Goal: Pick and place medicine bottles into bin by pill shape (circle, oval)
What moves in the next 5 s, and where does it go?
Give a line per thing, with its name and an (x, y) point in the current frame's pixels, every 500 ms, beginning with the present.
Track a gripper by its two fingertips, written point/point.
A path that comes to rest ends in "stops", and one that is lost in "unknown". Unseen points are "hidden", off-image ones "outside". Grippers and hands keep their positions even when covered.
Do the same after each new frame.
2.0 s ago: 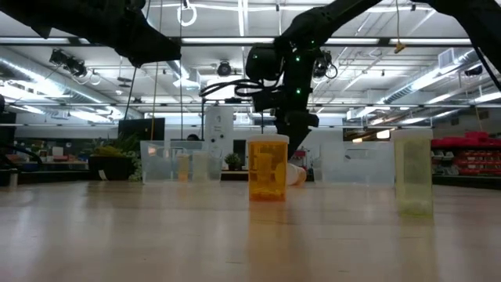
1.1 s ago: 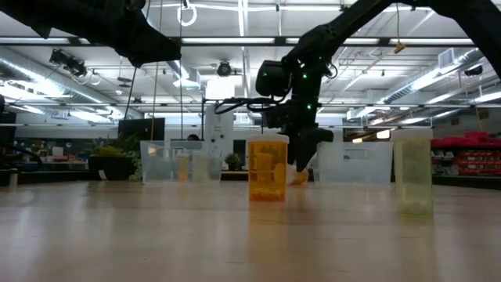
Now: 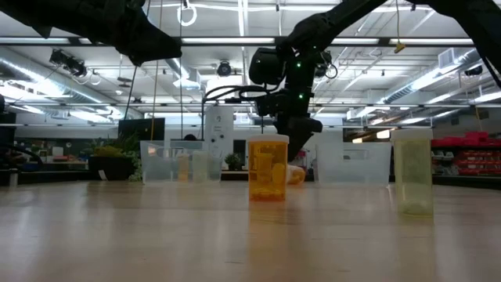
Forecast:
orange pill bottle: (264, 168) (264, 168) (264, 168) (264, 168) (265, 168) (266, 167) (268, 158) (280, 137) (305, 119) (337, 149) (351, 168)
robot's right gripper: (289, 160)/(282, 154) (252, 138)/(255, 136) (253, 151)/(258, 149) (255, 156)/(260, 154) (258, 156)/(262, 156) (260, 158)/(264, 158) (260, 140)/(264, 141) (277, 130)/(280, 132) (300, 105)/(304, 107) (331, 145)/(338, 144) (340, 158)/(350, 157)

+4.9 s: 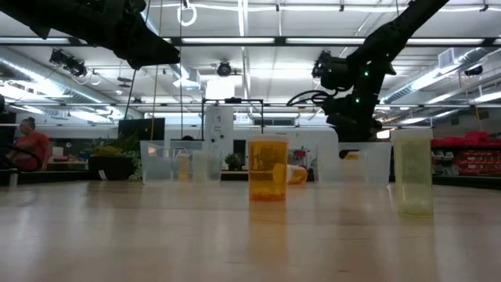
orange pill bottle: (290, 175) (290, 175) (290, 175) (290, 175) (290, 175) (290, 175) (290, 175) (290, 175) (287, 154) (303, 117) (327, 126)
robot's left gripper: (180, 61)/(179, 54) (180, 61)/(179, 54) (180, 60)/(179, 53) (168, 62)/(166, 56) (154, 60)/(151, 53) stops
robot's right gripper: (340, 158)/(350, 157) (336, 141)/(347, 140) (286, 134)/(294, 132) (276, 158)/(276, 153) (280, 164)/(271, 154) (290, 180)/(276, 168) (293, 181)/(280, 171) (288, 181)/(278, 173) (283, 156)/(275, 148) (292, 113)/(292, 109) (316, 119)/(323, 118)

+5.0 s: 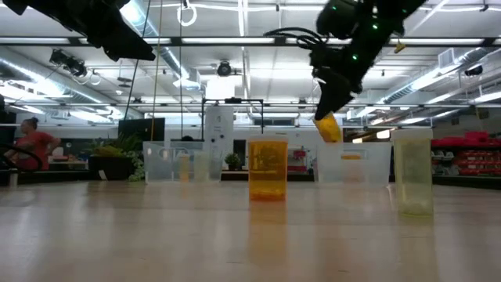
orange pill bottle: (327, 126) (348, 159) (348, 165) stops
robot's right gripper: (316, 119)/(323, 118) (334, 148)/(342, 150) (335, 149)/(344, 151) (335, 123)/(343, 128) (402, 93)/(400, 113) outside outside outside outside (490, 122)/(487, 121) (377, 112)/(383, 113)

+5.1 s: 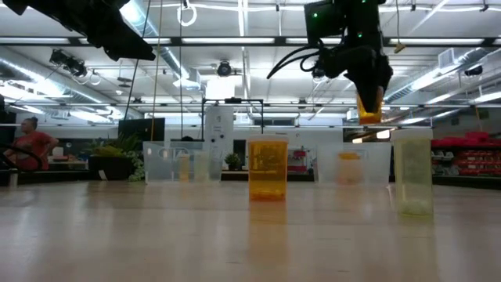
orange pill bottle: (369, 103) (341, 121) (320, 138) (327, 152) (331, 167) stops
orange pill bottle: (268, 168) (268, 168) (268, 168) (268, 168) (268, 168) (268, 168) (268, 168) (269, 168) (269, 168) (271, 167) (283, 159)
robot's right gripper: (370, 112)/(376, 113) (334, 130)/(341, 130) (323, 144)/(328, 143) (324, 157)/(329, 155) (328, 171)/(332, 169) (325, 159)/(331, 158) (298, 124)/(304, 126) (249, 111)/(250, 118) (255, 156)/(252, 156) (280, 180)/(275, 177) (288, 163)/(282, 161)

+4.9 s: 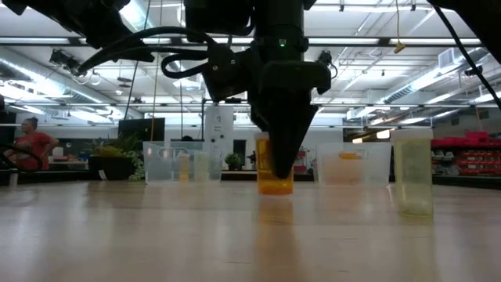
orange pill bottle: (275, 163) (316, 143) (357, 124) (365, 137) (362, 141) (356, 141) (356, 155) (359, 163) (360, 168) stops
robot's right gripper: (285, 176)/(279, 173) (295, 105)/(295, 105) (356, 119)/(360, 118) (367, 142)/(371, 140) (360, 147)/(365, 146) (352, 146)/(357, 146) (360, 159)/(366, 158) (361, 165)/(367, 165) (350, 151)/(357, 151) (326, 115)/(326, 121) (362, 91)/(344, 105)

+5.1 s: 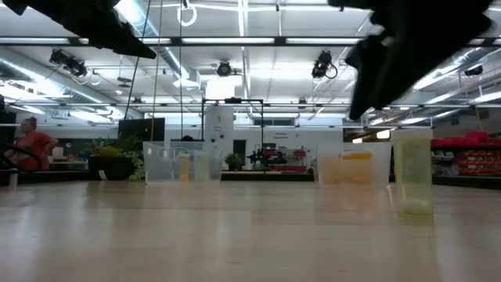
pale yellow pill bottle: (413, 172) (414, 173) (414, 173) (352, 166) (260, 149) (229, 152) (230, 167) (234, 168) stops
robot's left gripper: (155, 57)/(150, 55) (157, 55)/(152, 52) (157, 55)/(152, 52) (157, 55)/(152, 52) (157, 54)/(152, 52) (163, 46)/(160, 41) (177, 67)/(174, 64) (179, 73)/(176, 71) (181, 69)/(178, 67) (194, 38)/(192, 36) (211, 73)/(210, 71)
robot's right gripper: (374, 110)/(352, 120) (404, 147)/(378, 151) (419, 150)/(398, 152) (346, 152)/(339, 151) (255, 126)/(255, 128) (220, 138)/(222, 139) (228, 158)/(230, 159) (230, 157)/(232, 158) (241, 124)/(244, 126) (255, 143)/(257, 144) (289, 92)/(289, 96)

